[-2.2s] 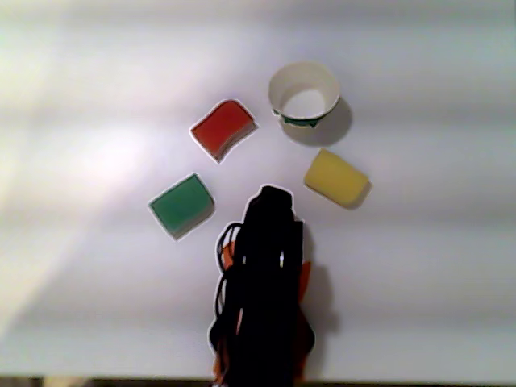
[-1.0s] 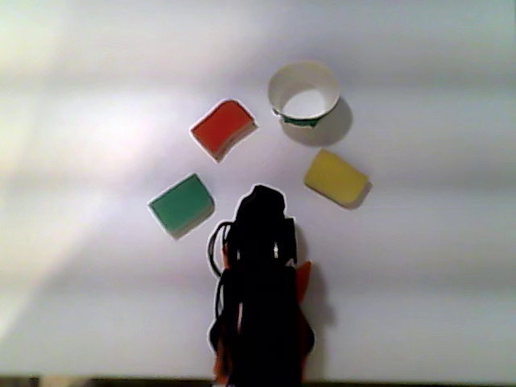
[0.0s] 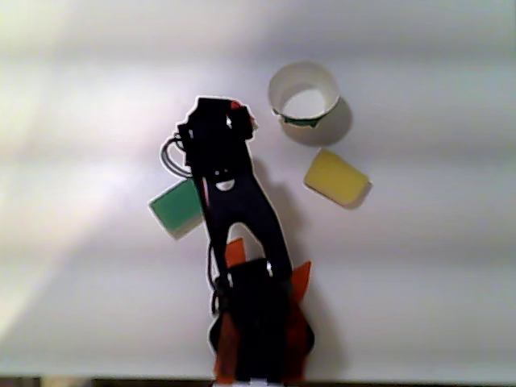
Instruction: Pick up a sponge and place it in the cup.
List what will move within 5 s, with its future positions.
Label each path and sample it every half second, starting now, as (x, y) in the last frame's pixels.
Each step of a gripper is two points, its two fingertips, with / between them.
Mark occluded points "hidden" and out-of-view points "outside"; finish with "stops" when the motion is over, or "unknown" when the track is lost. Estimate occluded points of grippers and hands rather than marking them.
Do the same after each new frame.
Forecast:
red sponge: (223, 130) (223, 130) (223, 130) (223, 130) (223, 130) (223, 130) (224, 130) (225, 129) (210, 119) (206, 82) (254, 71)
black robot gripper: (223, 157)/(223, 151) (218, 125)/(216, 118) (226, 141)/(214, 125) (232, 138)/(209, 103) (228, 133)/(203, 94) (228, 140)/(203, 99) (230, 143)/(208, 106) (232, 141)/(216, 113) (222, 131)/(214, 116) (209, 89)/(205, 76) (254, 78)/(254, 64)

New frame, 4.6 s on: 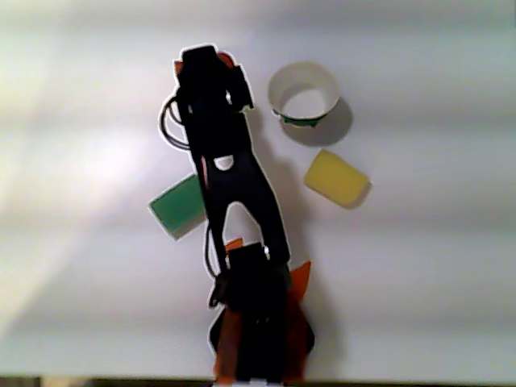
red sponge: (205, 73) (266, 71) (300, 85) (308, 79) (306, 90) (304, 98) stops
black robot gripper: (207, 81)/(204, 67) (266, 77)/(266, 64) (299, 92)/(300, 78) (307, 85)/(308, 72) (300, 86)/(301, 60) (294, 86)/(295, 53) (284, 98)/(286, 78) (266, 156)/(266, 149) (267, 168)/(267, 164) (270, 177)/(271, 172) (271, 212)/(272, 207)

